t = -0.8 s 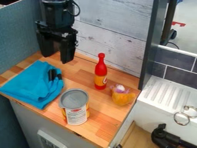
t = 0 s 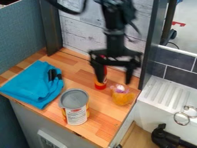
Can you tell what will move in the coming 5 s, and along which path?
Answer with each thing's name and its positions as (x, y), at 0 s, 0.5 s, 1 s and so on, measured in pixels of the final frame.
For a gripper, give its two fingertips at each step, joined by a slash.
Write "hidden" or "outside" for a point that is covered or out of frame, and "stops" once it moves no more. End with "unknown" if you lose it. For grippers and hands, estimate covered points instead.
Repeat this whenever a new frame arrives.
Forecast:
yellow toy with purple top: (122, 96) (122, 96) (122, 96) (122, 96) (123, 97) (122, 98) (119, 91) (99, 67) (67, 39) (57, 39) (68, 57)
black robot gripper: (101, 82)/(127, 84) (108, 84)/(134, 88) (111, 87)/(136, 92) (108, 91)/(132, 95) (107, 95)/(129, 98) (109, 101)/(127, 104) (108, 96)/(123, 97) (87, 72)/(102, 72) (57, 46)/(70, 43) (48, 45)/(60, 43) (60, 62)/(71, 61)

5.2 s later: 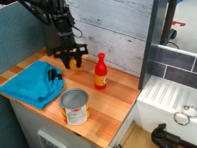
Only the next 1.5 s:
black robot gripper: (68, 69)/(78, 67) (72, 71)/(82, 69) (66, 68)/(81, 65) (61, 60)/(79, 57)

